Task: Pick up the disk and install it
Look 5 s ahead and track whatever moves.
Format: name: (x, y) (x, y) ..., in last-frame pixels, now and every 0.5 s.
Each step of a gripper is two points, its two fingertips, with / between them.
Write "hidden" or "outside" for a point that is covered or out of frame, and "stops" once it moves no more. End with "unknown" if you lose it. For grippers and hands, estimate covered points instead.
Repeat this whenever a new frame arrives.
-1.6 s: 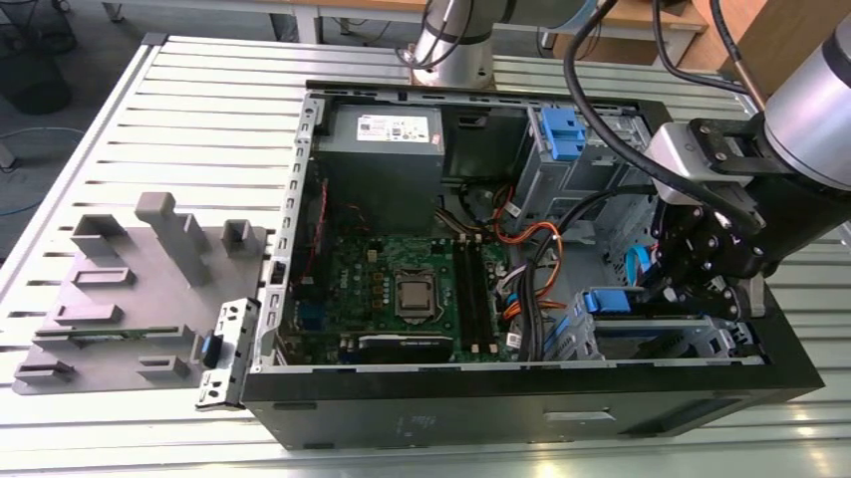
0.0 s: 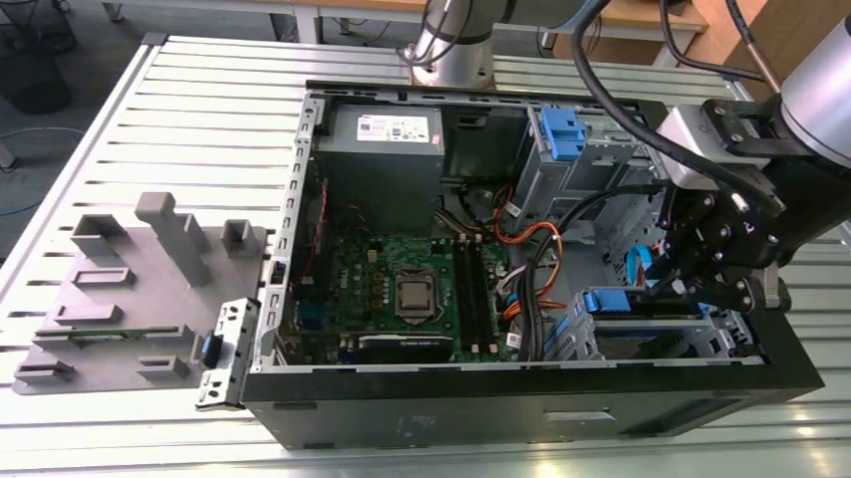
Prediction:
black robot gripper: (645, 272)/(652, 291) (651, 272)/(658, 290) (657, 272)/(664, 290) (663, 272)/(669, 289) (665, 270)/(671, 288) (667, 269)/(673, 287) (668, 268)/(674, 287) (668, 268)/(674, 286) (668, 266)/(675, 285) stops

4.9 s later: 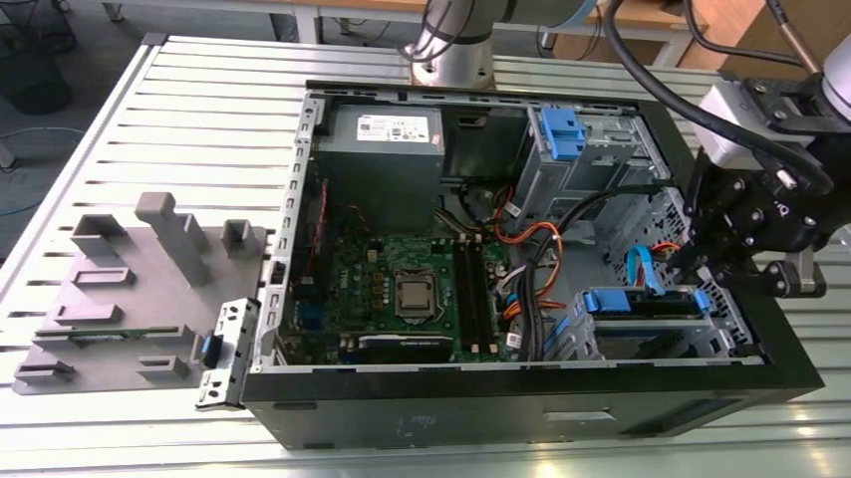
black robot gripper: (668, 262)/(674, 280) (665, 257)/(672, 276) (663, 253)/(670, 273) (661, 250)/(670, 275) (659, 247)/(670, 277) (657, 244)/(670, 280) (657, 243)/(670, 280) (662, 241)/(676, 277) (665, 238)/(679, 274) stops

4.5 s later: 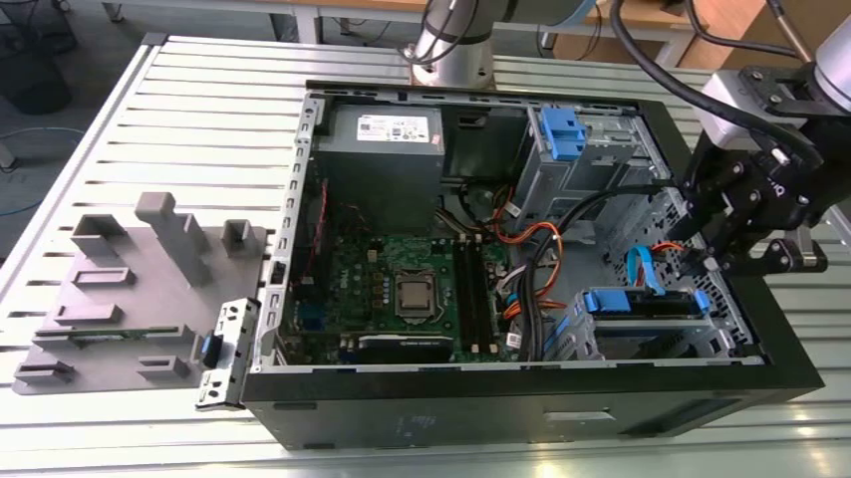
black robot gripper: (666, 235)/(681, 271) (669, 236)/(684, 271) (673, 236)/(687, 272) (676, 237)/(690, 273) (679, 237)/(693, 273) (681, 239)/(693, 272) (681, 242)/(691, 269) (682, 245)/(689, 266) (682, 248)/(687, 263) (680, 250)/(684, 262) (675, 251)/(679, 264)

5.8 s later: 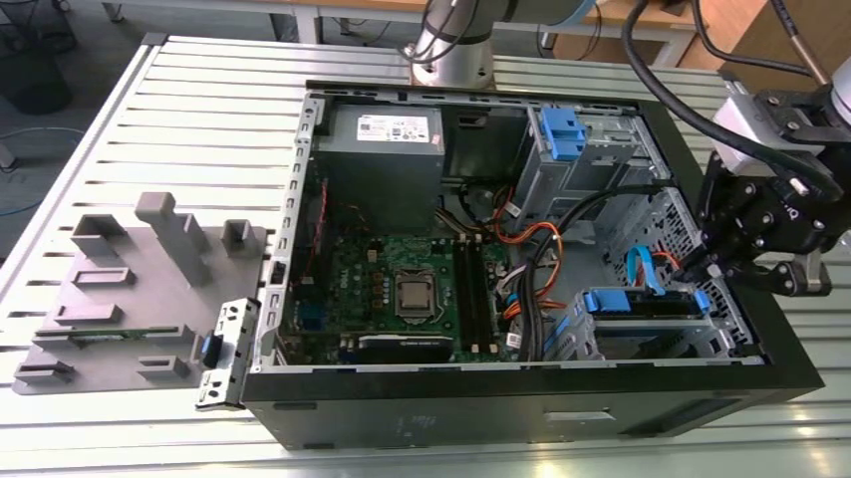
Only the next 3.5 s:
black robot gripper: (679, 264)/(683, 276) (680, 270)/(684, 281) (681, 275)/(685, 287) (682, 280)/(686, 292) (680, 283)/(684, 295) (679, 284)/(683, 296) stops

